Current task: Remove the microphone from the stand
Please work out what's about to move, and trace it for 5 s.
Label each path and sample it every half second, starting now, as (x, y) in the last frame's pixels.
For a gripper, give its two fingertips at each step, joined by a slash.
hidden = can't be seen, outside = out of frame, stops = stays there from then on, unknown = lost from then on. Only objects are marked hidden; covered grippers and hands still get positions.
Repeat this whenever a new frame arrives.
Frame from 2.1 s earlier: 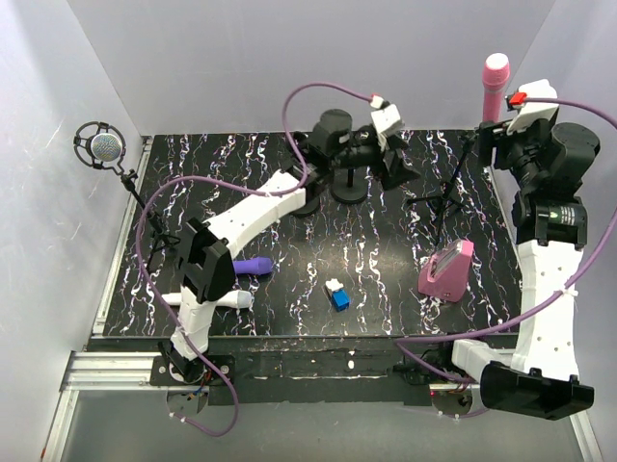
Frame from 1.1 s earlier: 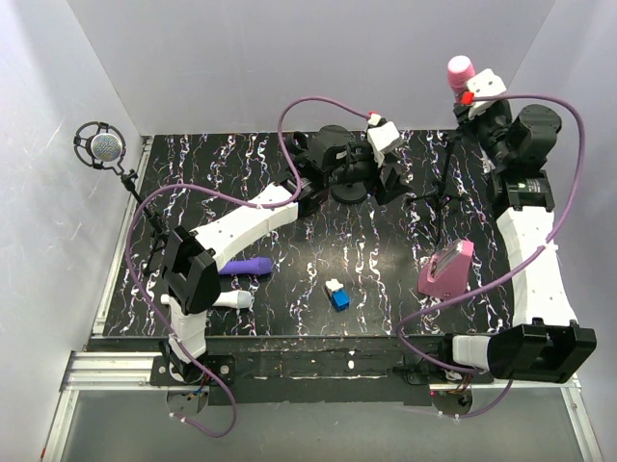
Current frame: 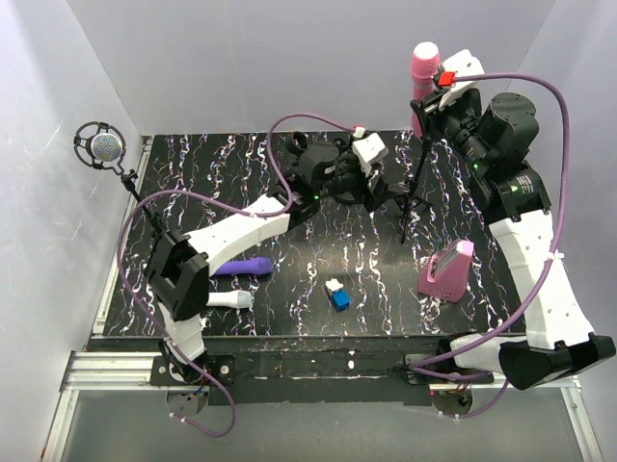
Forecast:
pink microphone: (422, 89) (390, 116) (377, 119) (375, 122) (371, 128) (369, 135) (333, 156) (296, 178) (244, 250) (236, 246) (232, 246)
robot's left gripper: (379, 165)/(397, 191) (361, 122)/(379, 155) (371, 139)/(380, 157) (372, 148)/(378, 158) (366, 139)/(381, 162) (370, 132)/(377, 143) (369, 137)/(376, 148) (305, 156)/(310, 170) (234, 251)/(232, 263) (231, 242)/(230, 253) (230, 243)/(229, 259)
robot's right gripper: (415, 100)/(428, 92) (378, 132)/(386, 124) (369, 130)/(373, 122) (370, 117)/(386, 101) (372, 102)/(382, 92) (369, 109)/(378, 100) (367, 112)/(376, 102) (377, 219)/(394, 199) (375, 224)/(392, 208) stops

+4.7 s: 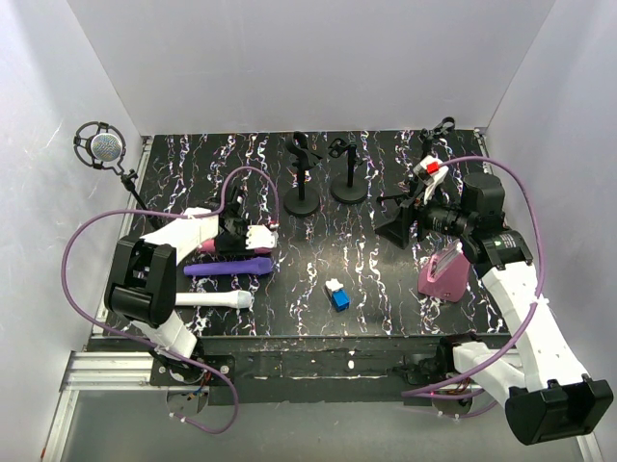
black tripod stand with clip: (416, 179) (416, 179) (416, 179) (416, 179) (414, 181) (391, 195) (358, 217) (357, 214) (357, 212) (357, 210) (351, 206)
robot's left gripper: (230, 242)/(230, 253) (230, 243)/(229, 258) (239, 217)/(237, 240) (269, 200)/(272, 227) (280, 186)/(286, 214) (304, 183)/(312, 206) (329, 204)/(334, 220) (339, 216)/(345, 231) (344, 212)/(350, 225) (350, 216)/(352, 219) (342, 211)/(344, 212)
robot's right gripper: (376, 227)/(393, 211) (377, 224)/(396, 209) (430, 193)/(457, 191) (420, 158)/(443, 156) (417, 144)/(422, 142) (385, 167)/(388, 164) (355, 188)/(356, 183) (351, 181)/(353, 177) (352, 179)/(353, 176) (353, 178)/(355, 174) (358, 194)/(360, 188)

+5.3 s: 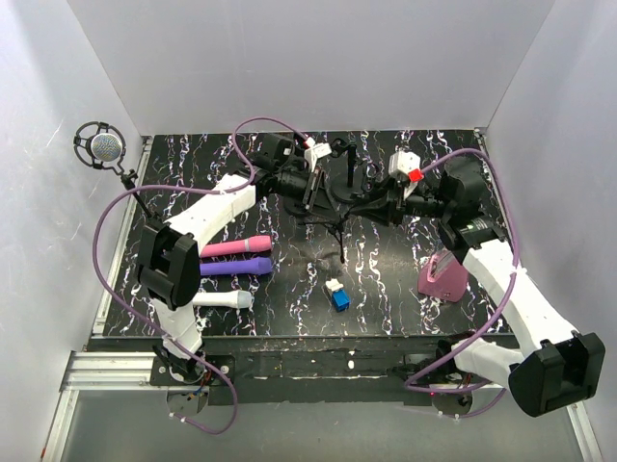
black tripod stand with clip: (346, 211) (339, 224) (335, 228) (335, 226) (335, 225) (335, 224) (322, 222) (321, 222) (320, 222) (328, 221) (323, 215)
small blue and white block: (337, 295) (339, 309) (340, 315) stops
robot's left gripper: (337, 218)/(339, 218) (323, 209)/(333, 207) (302, 218)/(309, 238) (326, 220)/(327, 234) (332, 227)/(332, 236) (328, 233)/(330, 239) (316, 233)/(319, 234) (314, 236)/(316, 230) (284, 239)/(293, 242) (305, 215)/(310, 235) (314, 220)/(319, 239)
robot's right gripper: (350, 209)/(351, 202) (337, 210)/(339, 204) (327, 203)/(329, 198) (327, 203)/(328, 199) (327, 203)/(328, 198) (327, 205)/(328, 200) (328, 207)/(329, 202) (324, 206)/(325, 201) (324, 206)/(324, 202) (321, 203)/(322, 201) (324, 194)/(325, 193)

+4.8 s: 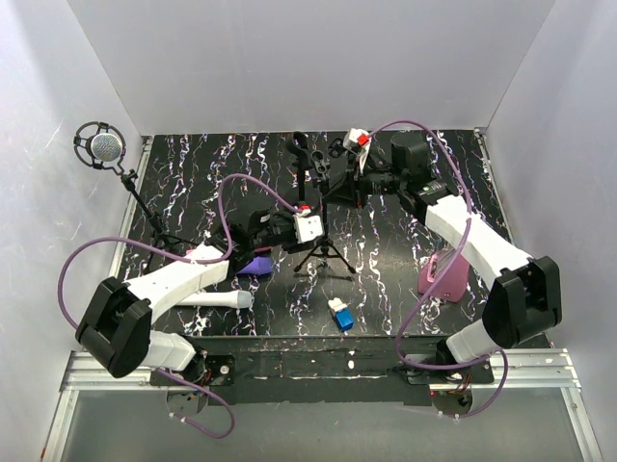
black tripod stand with clip: (324, 216) (322, 214) (320, 213) (315, 217) (309, 223) (302, 230) (302, 230) (302, 230) (328, 221) (366, 207) (404, 184)
robot's left gripper: (314, 217)/(319, 236) (310, 222)/(315, 238) (312, 220)/(315, 228) (313, 215)/(317, 220) (303, 221)/(306, 222) (294, 228)/(303, 225) (274, 223)/(291, 235) (272, 220)/(290, 237) stops
robot's right gripper: (323, 197)/(323, 195) (318, 198)/(319, 196) (320, 193)/(321, 192) (323, 194)/(324, 192) (325, 203)/(325, 203) (324, 212)/(329, 205) (313, 222)/(325, 206) (300, 201)/(309, 198) (314, 193)/(317, 193) (380, 172)/(383, 173) (416, 140)/(423, 143)

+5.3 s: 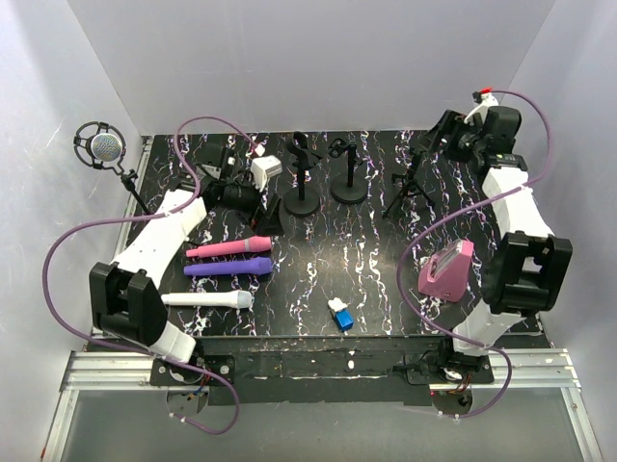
black tripod stand with ring shock mount: (138, 199) (138, 199) (138, 199) (138, 199) (138, 199) (138, 199) (138, 199) (141, 198) (154, 188) (168, 175) (180, 169)
robot's left gripper: (266, 214)/(284, 233) (233, 164)/(255, 204) (133, 68)/(184, 108) (92, 126)/(144, 156) (110, 130)/(149, 159) (88, 124)/(127, 156) (87, 137)/(119, 164) (98, 137)/(118, 156) (118, 116)/(138, 134) (149, 98)/(169, 114) (154, 90)/(176, 104)
robot's right gripper: (421, 140)/(442, 146) (425, 141)/(451, 141) (358, 147)/(380, 133) (341, 153)/(362, 136) (331, 166)/(350, 148) (326, 174)/(345, 154) (327, 173)/(346, 154) (328, 182)/(347, 163) (329, 182)/(348, 164) (315, 191)/(332, 170) (309, 191)/(324, 172)

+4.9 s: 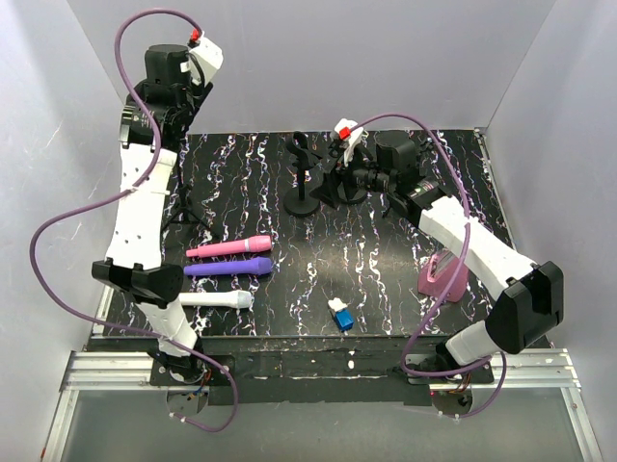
pink microphone: (229, 247) (229, 247) (229, 247) (229, 247) (229, 247) (229, 247) (229, 247) (230, 252) (230, 264) (230, 270) (230, 270)
red microphone with silver head: hidden hidden hidden (203, 113) (203, 113) (203, 113) (206, 110) (212, 112) (218, 118) (218, 115) (221, 111)
black tripod stand with ring shock mount: (177, 170) (200, 167) (220, 169) (221, 169) (221, 169) (221, 169) (225, 169) (233, 169) (239, 171) stops
purple microphone: (228, 268) (228, 268) (228, 268) (228, 268) (228, 268) (228, 268) (228, 268) (228, 271) (228, 279) (227, 285) (227, 285)
robot's left gripper: (154, 91)/(175, 104) (157, 87)/(181, 95) (175, 87)/(220, 104) (114, 120)/(168, 149) (128, 160)/(177, 168) (116, 210)/(161, 197) (122, 216)/(164, 202) (165, 173)/(196, 173) (181, 131)/(192, 123) (184, 119)/(191, 111) (196, 128)/(202, 122)
robot's right gripper: (309, 192)/(324, 172) (306, 190)/(321, 170) (289, 183)/(303, 162) (247, 159)/(259, 128) (206, 138)/(225, 101) (186, 123)/(208, 92) (199, 109)/(214, 91) (218, 111)/(228, 93) (234, 119)/(240, 103) (233, 115)/(240, 99) (230, 110)/(241, 95)

